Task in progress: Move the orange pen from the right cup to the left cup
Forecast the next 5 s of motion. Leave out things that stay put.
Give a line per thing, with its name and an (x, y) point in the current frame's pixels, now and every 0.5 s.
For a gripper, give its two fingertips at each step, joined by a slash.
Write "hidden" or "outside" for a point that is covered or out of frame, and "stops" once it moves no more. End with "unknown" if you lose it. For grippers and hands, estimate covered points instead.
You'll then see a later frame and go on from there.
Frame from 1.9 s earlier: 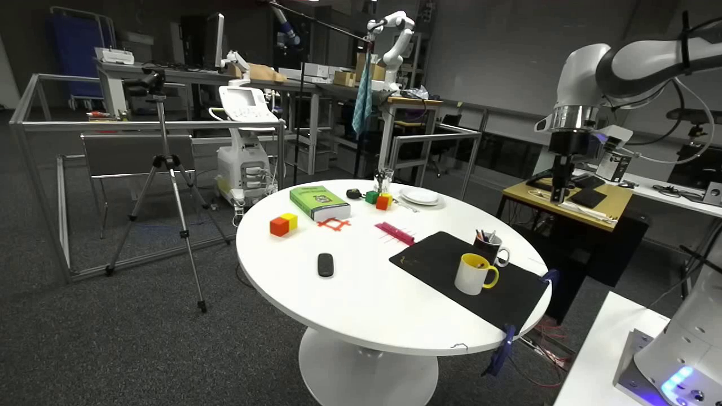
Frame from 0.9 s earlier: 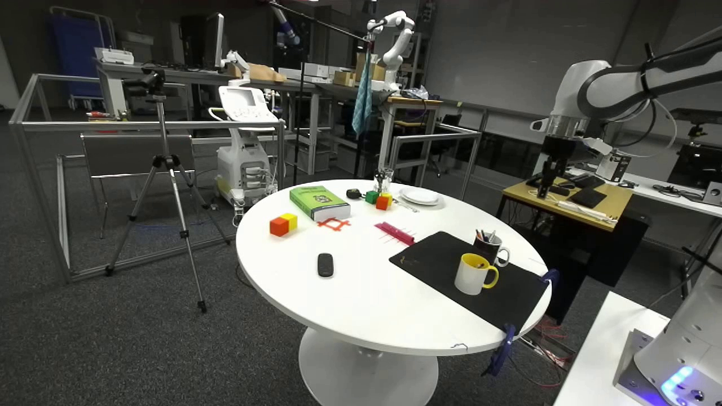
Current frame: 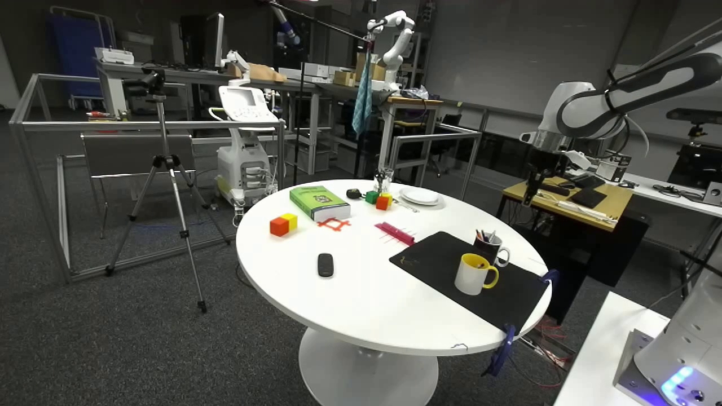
gripper: (526, 199)/(525, 206) (516, 194)/(512, 203) (503, 198)/(501, 207) (499, 200)/(497, 210) (497, 205)/(495, 216) (488, 211)/(484, 221) (478, 215)/(474, 224) (477, 222)/(473, 232) (476, 223)/(473, 233) (474, 228)/(472, 233) (473, 230)/(473, 231)

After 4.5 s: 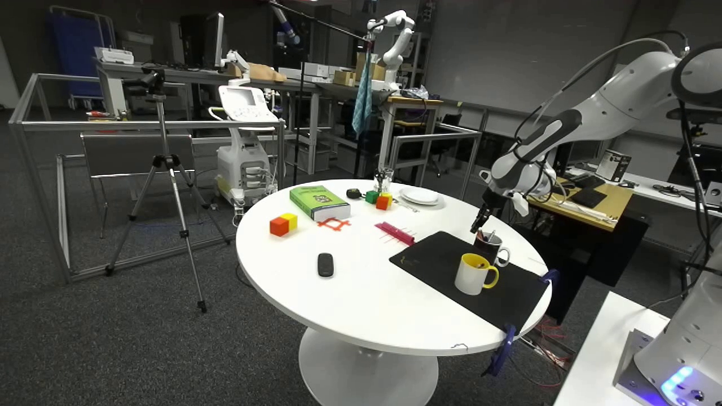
gripper: (474, 228)/(473, 232) (473, 230)/(473, 231) (473, 230)/(473, 231) (476, 219)/(473, 226) (491, 214)/(478, 221) (492, 212)/(477, 217) (488, 222)/(473, 228) (486, 224)/(470, 231) (482, 228)/(472, 233) (475, 231)/(474, 232) (475, 231)/(473, 232)

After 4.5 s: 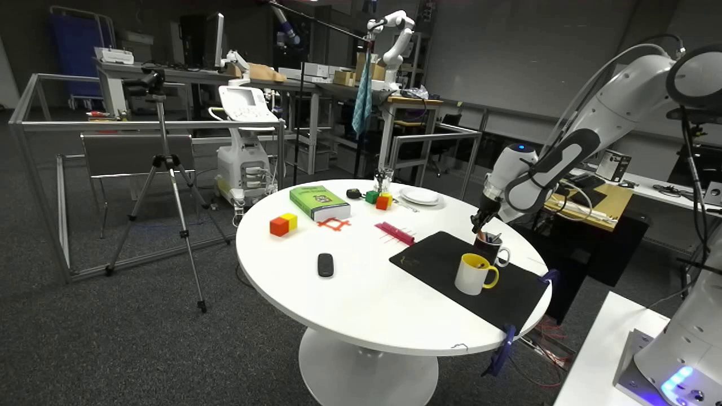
orange pen: (485, 245) (484, 240) (483, 234) (484, 228) (490, 217) (492, 206) (485, 208) (479, 210) (477, 213) (474, 215) (471, 221)
gripper: (476, 231)/(474, 232) (475, 231)/(473, 232) (472, 221)/(470, 222) (473, 212)/(471, 213) (478, 202)/(477, 203) (481, 189)/(480, 191) (476, 187)/(475, 188) (466, 192)/(465, 193) (465, 194)/(464, 195) (464, 193)/(463, 194) (460, 197)/(459, 198)

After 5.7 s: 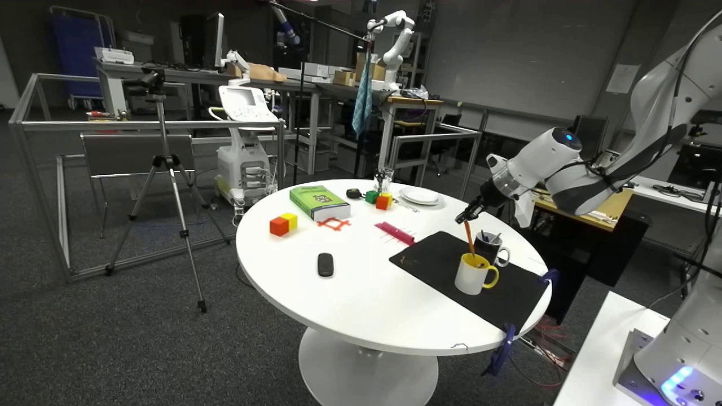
orange pen: (470, 240) (469, 254) (468, 256) (469, 259) (470, 264) stops
gripper: (457, 221)/(456, 222) (455, 235)/(454, 236) (453, 236)/(452, 238) (453, 241)/(453, 243) (457, 248)/(457, 249) (458, 246)/(459, 254) (461, 244)/(464, 263) (463, 238)/(467, 258) (473, 225)/(473, 244) (483, 211)/(481, 228) (497, 193)/(495, 208)

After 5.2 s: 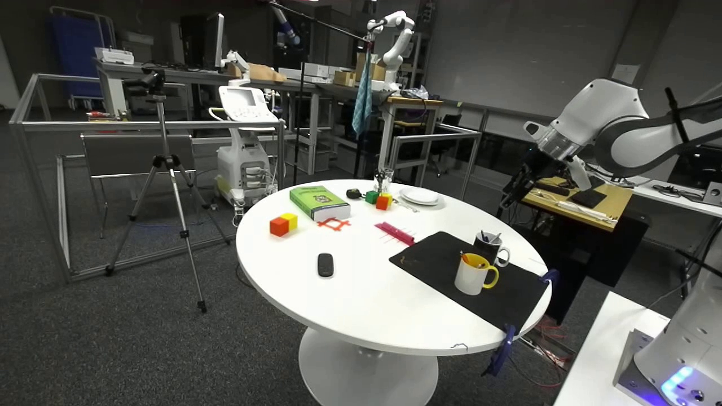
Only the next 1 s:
gripper: (504, 192)/(502, 206) (519, 194)/(519, 207) (524, 198)/(526, 210)

